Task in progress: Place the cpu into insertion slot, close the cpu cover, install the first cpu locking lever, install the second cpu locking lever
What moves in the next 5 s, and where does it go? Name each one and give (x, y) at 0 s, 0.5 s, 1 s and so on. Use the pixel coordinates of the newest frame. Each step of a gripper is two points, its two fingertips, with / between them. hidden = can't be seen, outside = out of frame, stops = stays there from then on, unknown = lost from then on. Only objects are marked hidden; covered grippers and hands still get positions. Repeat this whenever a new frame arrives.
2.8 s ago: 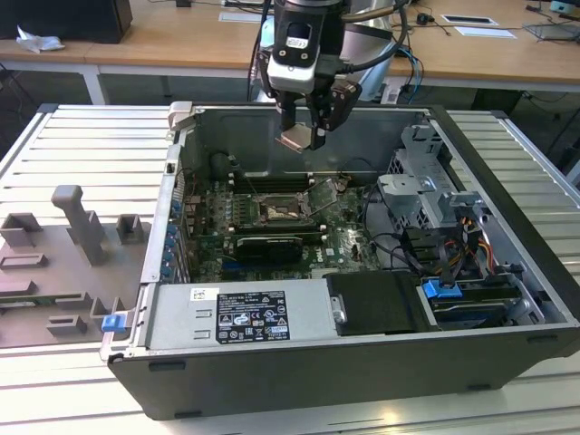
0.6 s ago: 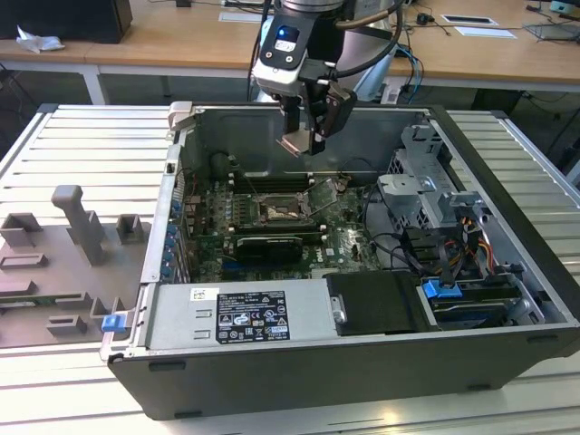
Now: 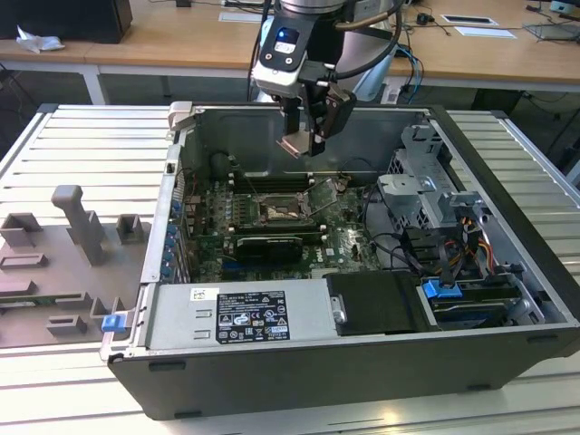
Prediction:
silver square CPU: (297, 143) (297, 144) (297, 145) (297, 146) (297, 148) (297, 150) (297, 151) (297, 153) (297, 155) stops
gripper: (314, 155)/(293, 138) (314, 157)/(293, 140) (314, 158)/(293, 141) (313, 159)/(294, 142) (313, 161)/(295, 143) (313, 163)/(295, 144) (312, 164)/(296, 146) (312, 167)/(296, 149) (311, 170)/(296, 151) stops

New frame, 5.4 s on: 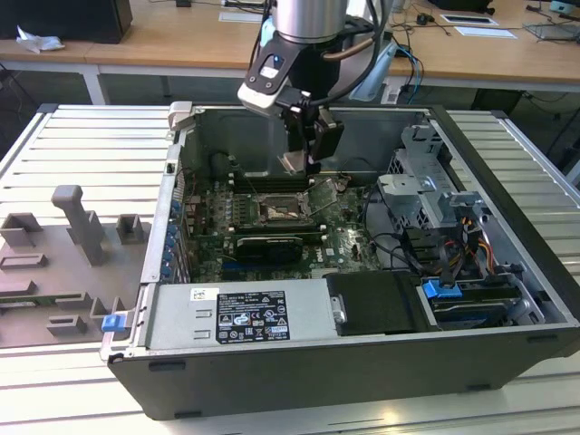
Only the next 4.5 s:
silver square CPU: (296, 161) (296, 164) (296, 166) (296, 168) (296, 169) (295, 170) (295, 172) (295, 174) stops
gripper: (310, 175)/(296, 156) (310, 178)/(296, 159) (310, 180)/(296, 161) (310, 182)/(296, 163) (309, 183)/(296, 164) (309, 184)/(296, 165) (309, 186)/(296, 167) (309, 187)/(295, 168) stops

